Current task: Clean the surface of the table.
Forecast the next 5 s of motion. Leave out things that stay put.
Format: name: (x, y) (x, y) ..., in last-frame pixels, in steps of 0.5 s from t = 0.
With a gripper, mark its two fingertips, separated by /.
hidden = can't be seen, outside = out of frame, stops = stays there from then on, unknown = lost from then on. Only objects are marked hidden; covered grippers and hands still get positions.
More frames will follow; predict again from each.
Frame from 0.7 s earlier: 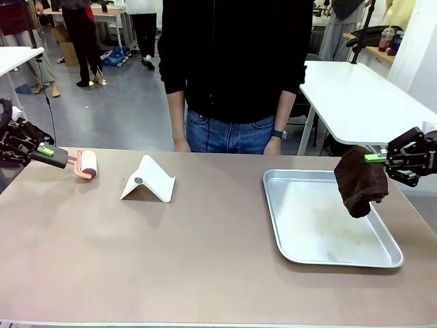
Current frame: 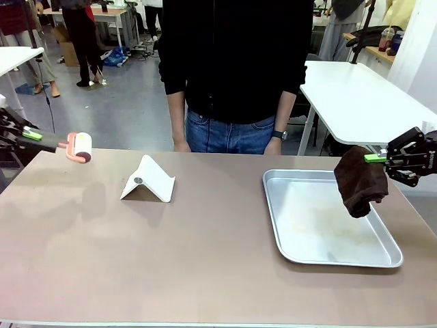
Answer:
pink lint roller with black handle: (59, 145) (38, 153) (18, 160) (1, 167) (1, 166) (2, 166) (28, 151) (82, 138) (119, 134) (133, 144) (145, 152)
dark brown cloth: (361, 180) (361, 180) (361, 180) (361, 180) (361, 180) (361, 180) (336, 180) (276, 182) (243, 185) (247, 189) (250, 193)
robot's left gripper: (42, 142)/(40, 148) outside outside outside outside outside outside (46, 107)/(44, 115) (116, 124)/(112, 130) (132, 145)/(127, 150) (131, 142)/(126, 146)
robot's right gripper: (365, 165)/(365, 160) (365, 165)/(365, 160) (365, 165)/(365, 160) (365, 165)/(365, 160) (365, 165)/(365, 160) (365, 165)/(365, 160) (342, 158)/(342, 153) (270, 154)/(268, 150) (240, 174)/(237, 171) (251, 179)/(248, 176) (249, 179)/(246, 176)

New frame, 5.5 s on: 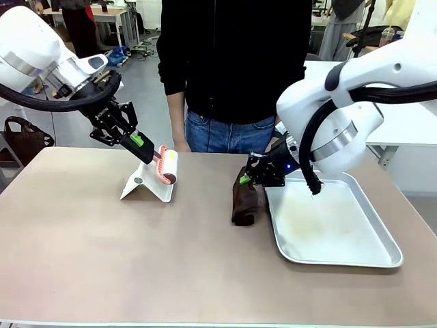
pink lint roller with black handle: (152, 156) (153, 162) (154, 167) stops
robot's left gripper: (142, 146)/(136, 150) (141, 151)/(135, 155) (144, 154)/(137, 158) (148, 158)/(141, 161) (152, 152)/(129, 163) (147, 145)/(121, 157) (121, 130)/(97, 149) (61, 126)/(52, 156) (34, 108)/(42, 142) (34, 104)/(45, 138) (34, 104)/(44, 138)
robot's right gripper: (245, 185)/(242, 182) (241, 189)/(238, 187) (239, 193)/(237, 190) (239, 193)/(236, 191) (249, 199)/(231, 184) (250, 197)/(233, 182) (265, 190)/(241, 174) (301, 175)/(286, 147) (347, 174)/(351, 134) (349, 174)/(357, 133) (349, 174)/(356, 133)

